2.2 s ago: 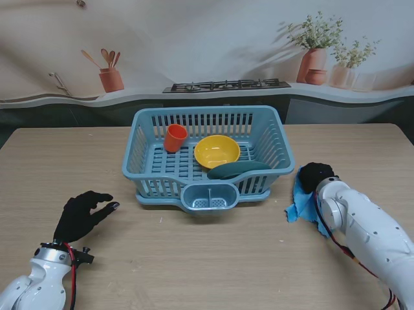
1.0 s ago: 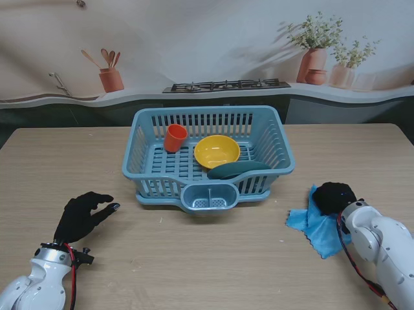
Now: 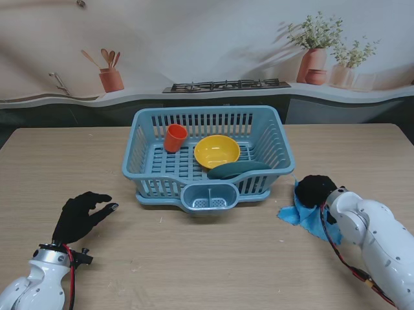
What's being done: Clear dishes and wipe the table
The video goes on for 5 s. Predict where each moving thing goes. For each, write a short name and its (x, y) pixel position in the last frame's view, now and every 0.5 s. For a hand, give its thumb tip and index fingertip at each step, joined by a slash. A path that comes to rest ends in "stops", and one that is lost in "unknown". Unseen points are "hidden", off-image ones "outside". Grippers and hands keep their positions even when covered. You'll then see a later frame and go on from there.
blue cleaning cloth: (312, 214) (324, 235) (320, 244) (301, 246) (314, 249) (318, 251) (296, 250) (303, 253) (315, 253) (296, 251) (283, 249)
orange plastic cup: (175, 138) (175, 138) (175, 138) (171, 138) (167, 139) stops
left black-gloved robot hand: (116, 205)/(110, 198) (117, 206)/(111, 199) (117, 206)/(111, 200) (117, 207)/(111, 200) (117, 207)/(111, 201) (115, 210)/(110, 202) (116, 211)/(111, 203) (118, 211)/(112, 204) stops
right black-gloved robot hand: (303, 202)/(297, 192) (313, 221)/(307, 212) (304, 229)/(297, 220) (281, 231)/(274, 222) (301, 231)/(294, 222) (306, 232)/(299, 223) (279, 232)/(271, 223) (289, 233)/(282, 224) (300, 234)/(293, 225) (280, 233)/(272, 224) (266, 231)/(259, 222)

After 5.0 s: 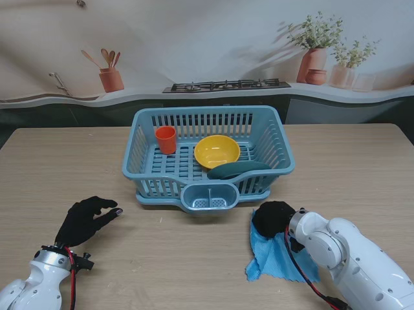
blue cleaning cloth: (279, 249) (314, 251) (303, 252) (271, 253) (280, 253) (307, 250) (302, 255) (272, 259) (287, 256) (281, 257) (263, 260)
right black-gloved robot hand: (262, 231)/(255, 222) (301, 232)/(294, 222) (288, 234)/(281, 224) (251, 236)/(244, 227) (267, 236)/(260, 227) (299, 236)/(292, 227) (282, 240)/(275, 231) (250, 244)/(243, 235) (271, 243)/(264, 234) (260, 243)/(253, 234) (241, 246)/(234, 237)

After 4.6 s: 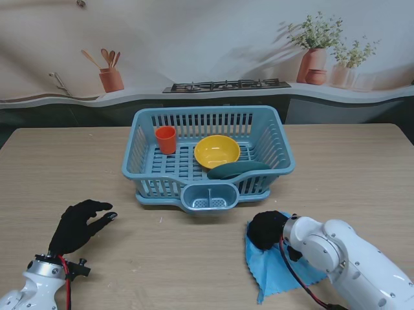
blue cleaning cloth: (279, 257) (256, 261) (283, 256) (263, 260) (239, 264) (218, 267) stops
left black-gloved robot hand: (116, 214)/(111, 207) (115, 215)/(111, 207) (115, 215)/(110, 207) (115, 215)/(110, 208) (115, 216)/(110, 208) (115, 216)/(111, 208) (115, 215)/(111, 208) (116, 215)/(111, 207) (118, 216)/(113, 208) (121, 220)/(116, 212) (128, 224)/(123, 216)
right black-gloved robot hand: (257, 243)/(250, 234) (235, 247)/(228, 238) (268, 243)/(261, 234) (250, 244)/(242, 238) (228, 245)/(219, 243) (211, 249)/(199, 247) (218, 256)/(203, 245) (235, 249)/(225, 240) (254, 240)/(249, 231) (276, 225)/(274, 216) (289, 210)/(287, 199)

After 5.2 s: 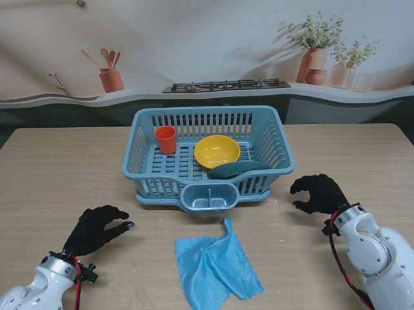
blue cleaning cloth: (216, 267) (216, 267) (216, 267) (216, 267) (216, 267) (216, 267) (208, 264) (183, 256) (175, 252) (201, 258) (182, 252)
left black-gloved robot hand: (133, 225)/(127, 216) (149, 232)/(145, 219) (167, 237)/(164, 222) (186, 241)/(184, 227) (204, 248)/(205, 233) (213, 257)/(219, 241) (203, 250)/(211, 240) (174, 240)/(182, 230) (167, 238)/(174, 226) (195, 243)/(202, 233) (173, 240)/(179, 228)

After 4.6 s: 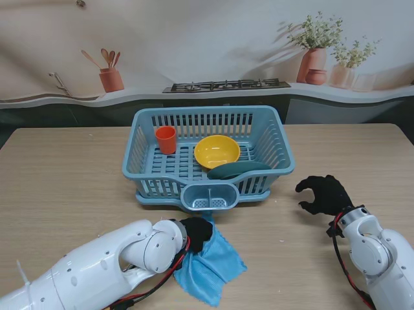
blue cleaning cloth: (207, 260) (176, 250) (166, 248) (188, 257) (193, 259) (166, 250) (139, 242) (137, 243) (146, 244) (132, 240) (117, 233)
left black-gloved robot hand: (202, 244)/(210, 234) (165, 239)/(171, 227) (155, 238)/(161, 225) (181, 244)/(187, 231) (185, 243)/(191, 232) (152, 237)/(158, 226) (123, 237)/(129, 224) (127, 234)/(132, 220) (141, 236)/(147, 222) (120, 236)/(125, 221) (103, 231)/(107, 216)

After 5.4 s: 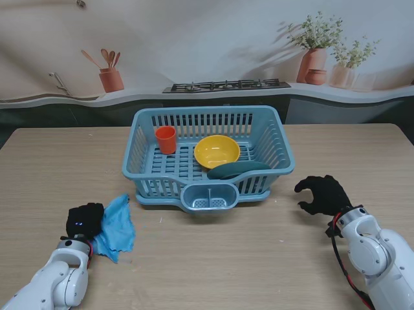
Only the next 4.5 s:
blue cleaning cloth: (109, 229) (109, 225) (108, 221) (106, 220) (103, 218) (94, 224) (93, 221) (97, 213) (93, 216) (89, 218)
left black-gloved robot hand: (98, 227)/(102, 212) (96, 226)/(99, 211) (94, 224)/(98, 209) (94, 220)/(99, 205) (95, 214)/(100, 200) (86, 223)/(91, 209) (85, 220)/(90, 206) (90, 208)/(96, 195) (85, 217)/(90, 203) (80, 223)/(85, 208)

